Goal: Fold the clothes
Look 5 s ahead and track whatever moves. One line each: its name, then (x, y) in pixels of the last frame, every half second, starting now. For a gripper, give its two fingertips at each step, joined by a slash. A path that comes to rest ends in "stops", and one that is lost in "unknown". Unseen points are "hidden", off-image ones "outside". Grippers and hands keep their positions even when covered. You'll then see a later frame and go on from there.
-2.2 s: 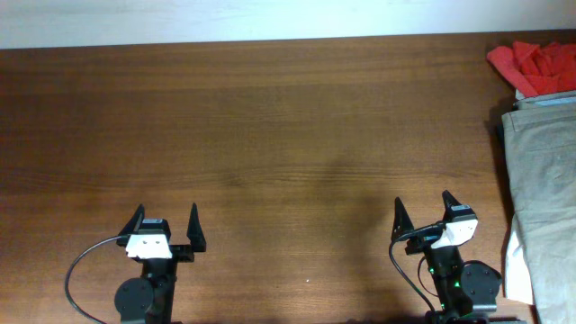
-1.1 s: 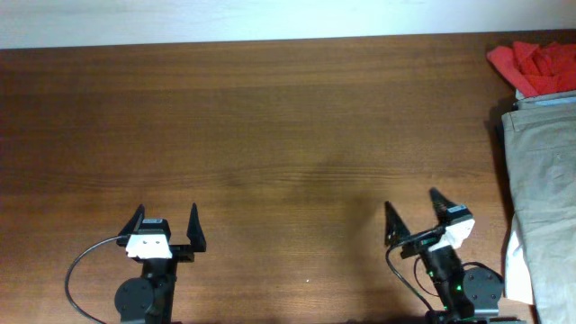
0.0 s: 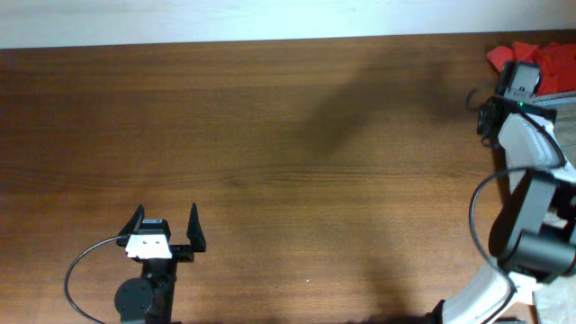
khaki shorts: (551, 203) (551, 203) (551, 203) (552, 202) (553, 201) (553, 204) (553, 205) (511, 184) (454, 154) (327, 143) (311, 144)
robot's right gripper: (499, 116)/(546, 120) (496, 145)/(533, 147) (509, 150)/(540, 154) (529, 148)/(530, 148) (546, 121)/(546, 122) (513, 136)/(530, 141) (512, 141)/(531, 145) (537, 138)/(537, 139) (454, 52)/(455, 52) (204, 148)/(236, 136) (404, 115)/(433, 123)

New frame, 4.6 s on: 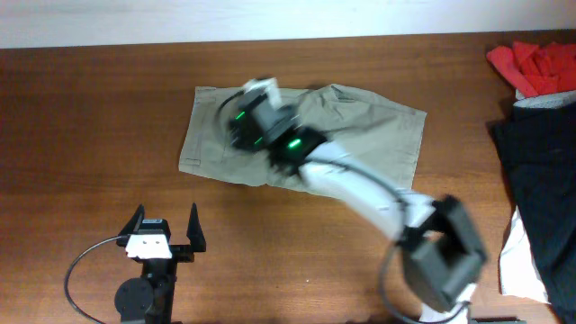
khaki shorts: (311, 144) (311, 144) (311, 144) (311, 144) (311, 143) (311, 142) (311, 141) (311, 139) (318, 132) (329, 125) (329, 125)
robot's right gripper: (245, 119)/(287, 110) (416, 115)/(443, 123) (409, 115)/(428, 121) (406, 121)/(422, 125) (419, 121)/(421, 122) (419, 107)/(435, 111) (420, 117)/(424, 118) (422, 114)/(422, 114) (437, 86)/(437, 86) (446, 100)/(477, 107) (417, 133)/(429, 138)

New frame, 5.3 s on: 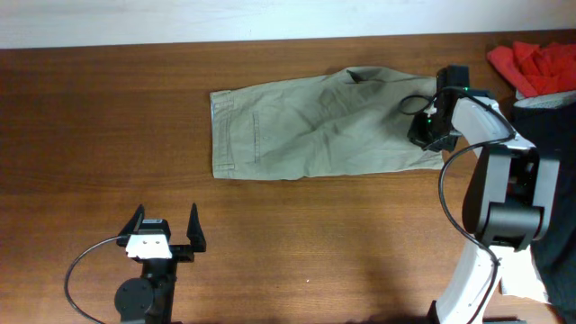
khaki shorts: (329, 125) (336, 131) (337, 132) (337, 132) (337, 132) (337, 132) (337, 132) (337, 132) (284, 119) stops
robot's left gripper: (143, 208)/(192, 205) (143, 208)/(192, 205) (143, 208)/(192, 205) (165, 192)/(216, 208) (197, 122)/(234, 135) (209, 76)/(248, 79) (220, 103)/(254, 105) (234, 108)/(234, 108) (181, 82)/(181, 82) (142, 94)/(184, 93) (155, 100)/(196, 99)
robot's right gripper: (417, 144)/(420, 145) (437, 170)/(437, 170) (416, 129)/(452, 153) (365, 116)/(400, 133) (362, 113)/(398, 129) (362, 113)/(398, 129) (362, 113)/(398, 129) (362, 113)/(398, 129) (362, 113)/(398, 129) (361, 112)/(396, 128) (362, 162)/(387, 174)

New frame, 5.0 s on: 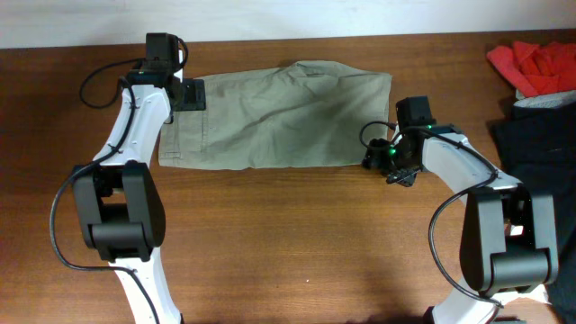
khaki shorts: (279, 118) (279, 118) (281, 118) (291, 118) (301, 119) (303, 119) (303, 118) (305, 117) (310, 113) (315, 109) (317, 108)
robot's left gripper: (154, 100)/(196, 98) (156, 101)/(197, 99) (156, 101)/(197, 99) (149, 86)/(191, 84) (173, 96)/(213, 93) (207, 104)/(229, 104) (208, 118)/(239, 118) (206, 118)/(240, 117) (203, 118)/(238, 118) (197, 106)/(234, 107) (222, 122)/(237, 123)
robot's right gripper: (363, 164)/(387, 175) (365, 156)/(379, 163) (374, 157)/(379, 159) (388, 108)/(388, 108) (398, 135)/(427, 146) (391, 100)/(398, 102) (405, 96)/(422, 103) (395, 103)/(404, 108) (409, 58)/(409, 58) (410, 69)/(444, 83) (394, 100)/(394, 100)

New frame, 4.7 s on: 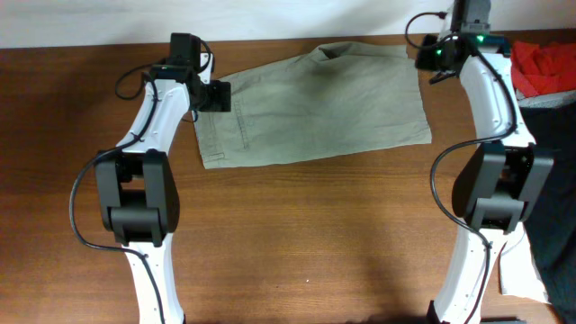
khaki shorts: (317, 107) (317, 109) (298, 118) (285, 126) (284, 128) (294, 126) (270, 129) (277, 128) (294, 128) (268, 120) (253, 119)
robot's left gripper: (194, 102)/(228, 102) (225, 132)/(231, 132) (188, 139)/(194, 138) (146, 117)/(183, 108) (148, 137)/(182, 127) (182, 137)/(193, 133) (175, 137)/(175, 137) (184, 85)/(184, 85) (281, 90)/(281, 90) (198, 77)/(198, 77) (188, 68)/(188, 68)
robot's right gripper: (417, 59)/(429, 62) (393, 109)/(393, 109) (384, 134)/(384, 134) (374, 96)/(408, 107) (340, 101)/(376, 107) (389, 90)/(424, 104) stops

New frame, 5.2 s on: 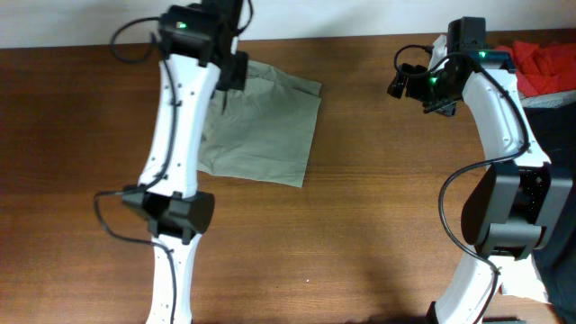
khaki shorts: (258, 123) (273, 128) (289, 132) (294, 131) (298, 129) (298, 128) (264, 113) (171, 94) (102, 101) (109, 92) (117, 83)
robot's left gripper: (224, 79)/(224, 79) (273, 88)/(273, 88) (312, 113)/(312, 113) (322, 120)/(338, 126) (243, 94)/(271, 98) (238, 114)/(266, 113) (242, 108)/(242, 108) (63, 141)/(64, 138) (86, 148)/(86, 148) (115, 126)/(116, 121) (101, 141)/(107, 120)

